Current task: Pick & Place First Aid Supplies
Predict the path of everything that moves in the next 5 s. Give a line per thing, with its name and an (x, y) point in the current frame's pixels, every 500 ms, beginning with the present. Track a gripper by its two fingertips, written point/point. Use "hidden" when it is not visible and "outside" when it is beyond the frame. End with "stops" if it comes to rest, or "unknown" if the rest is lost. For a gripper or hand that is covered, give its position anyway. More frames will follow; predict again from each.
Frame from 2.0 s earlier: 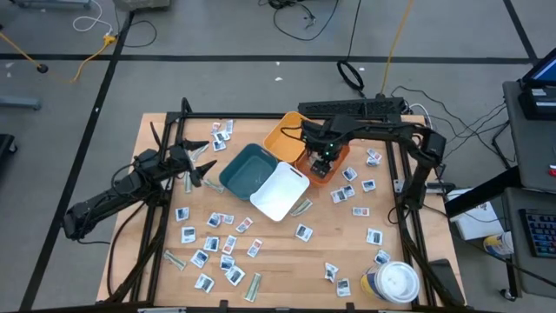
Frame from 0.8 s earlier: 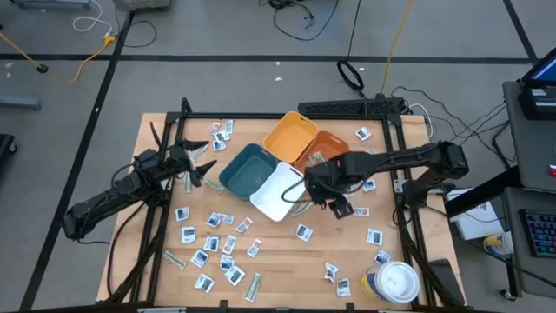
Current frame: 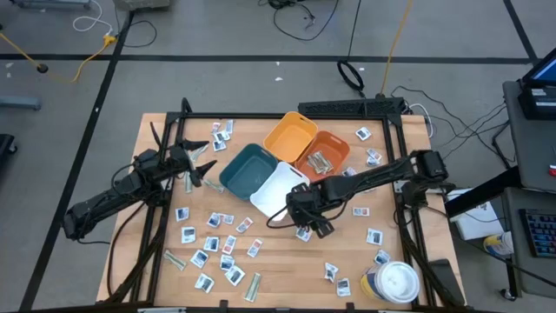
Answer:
robot's right gripper: (306, 222)/(299, 209) (300, 216)/(294, 206) (294, 213)/(293, 210) (297, 214)/(297, 214) (307, 208)/(307, 208) (312, 194)/(312, 194) (317, 156)/(317, 156) (319, 138)/(319, 138) (316, 148)/(316, 148) (311, 157)/(315, 152) (310, 159)/(317, 149)

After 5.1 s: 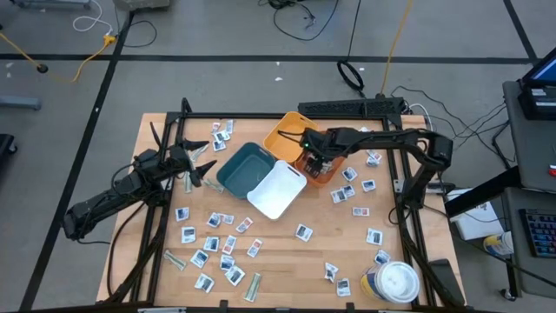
robot's right gripper: (310, 158)/(317, 148) (318, 158)/(323, 148) (335, 172)/(339, 161) (349, 191)/(352, 180) (361, 206)/(364, 195) (360, 213)/(363, 202) (353, 214)/(356, 204) (353, 212)/(353, 211) (348, 197)/(348, 197) (344, 177)/(344, 177) (318, 151)/(318, 151)

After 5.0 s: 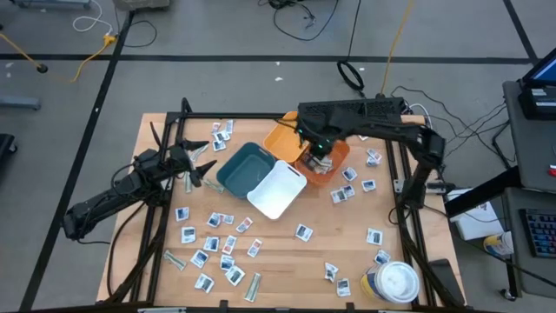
robot's right gripper: (318, 151)/(318, 151) (299, 129)/(299, 129) (293, 133)/(293, 133) (291, 138)/(293, 136) (294, 138)/(300, 129) (313, 137)/(319, 128) (341, 145)/(349, 137) (366, 151)/(375, 144) (365, 151)/(373, 144) (368, 150)/(375, 144) (371, 150)/(371, 150)

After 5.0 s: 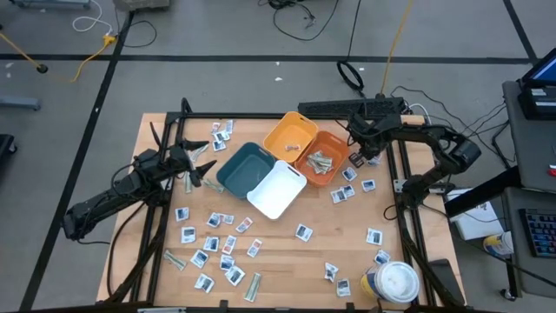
small red-and-white bandage packet: (374, 155) (380, 150) (383, 144) (373, 138) (342, 132) (318, 127) hidden hidden hidden (293, 141) (293, 141)
robot's right gripper: (371, 150)/(371, 150) (376, 145)/(376, 145) (379, 134)/(379, 134) (376, 137)/(376, 137) (343, 129)/(343, 129) (310, 124)/(310, 124) (295, 126)/(295, 126) (296, 136)/(296, 136) (287, 139)/(291, 134) (299, 131)/(309, 126) (316, 141)/(327, 139)

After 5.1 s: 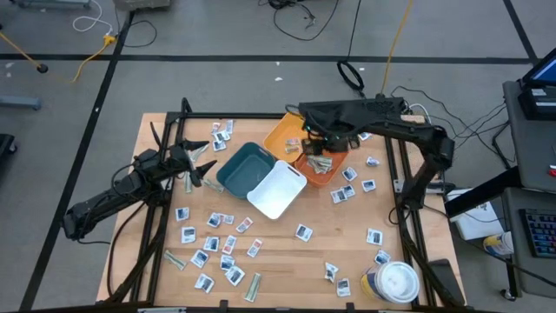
robot's right gripper: (320, 150)/(331, 149) (342, 197)/(354, 197) (366, 239)/(378, 237) (364, 255)/(376, 254) (366, 260)/(378, 259) (368, 261)/(372, 261) (365, 260)/(365, 260) (362, 256)/(362, 256) (356, 251)/(356, 251) (344, 222)/(344, 222) (330, 195)/(330, 195)

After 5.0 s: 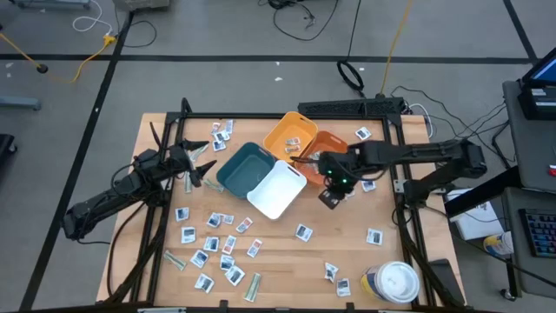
robot's right gripper: (330, 195)/(330, 195) (298, 181)/(298, 181) (264, 162)/(264, 162) (256, 166)/(256, 166) (253, 169)/(257, 162) (274, 167)/(278, 157) (300, 168)/(304, 158) (334, 167)/(341, 158) (356, 168)/(366, 164) (370, 182)/(381, 180) (366, 186)/(376, 185)

